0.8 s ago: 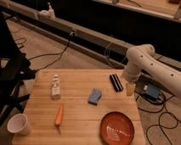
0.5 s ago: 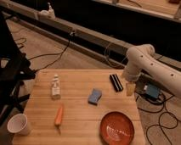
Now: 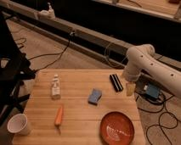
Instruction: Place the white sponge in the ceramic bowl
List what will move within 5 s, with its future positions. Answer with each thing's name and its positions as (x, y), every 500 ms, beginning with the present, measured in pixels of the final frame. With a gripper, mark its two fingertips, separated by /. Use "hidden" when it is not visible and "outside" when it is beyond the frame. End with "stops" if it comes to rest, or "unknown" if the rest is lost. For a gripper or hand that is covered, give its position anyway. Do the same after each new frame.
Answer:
blue sponge: (95, 97) (95, 97) (95, 97) (95, 97) (95, 97) (95, 97) (95, 97) (95, 97) (95, 97) (95, 96) (97, 94)
robot's right gripper: (128, 95)/(122, 79) (128, 95)/(122, 79) (128, 95)/(122, 79) (129, 95)/(122, 78) (122, 92)/(112, 77) (110, 97)/(96, 83) (107, 98)/(94, 84) (101, 101)/(89, 88) (98, 103)/(86, 91) (96, 101)/(89, 95) (97, 95)/(96, 95)

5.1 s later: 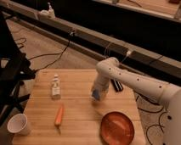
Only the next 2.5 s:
blue sponge: (98, 93) (102, 99) (109, 109) (114, 117) (113, 119) (113, 120)
robot's right gripper: (97, 95)/(97, 95) (101, 101)/(100, 100) (111, 111)/(109, 110) (119, 126)/(107, 115) (120, 129)/(105, 114) (120, 129)/(104, 114)

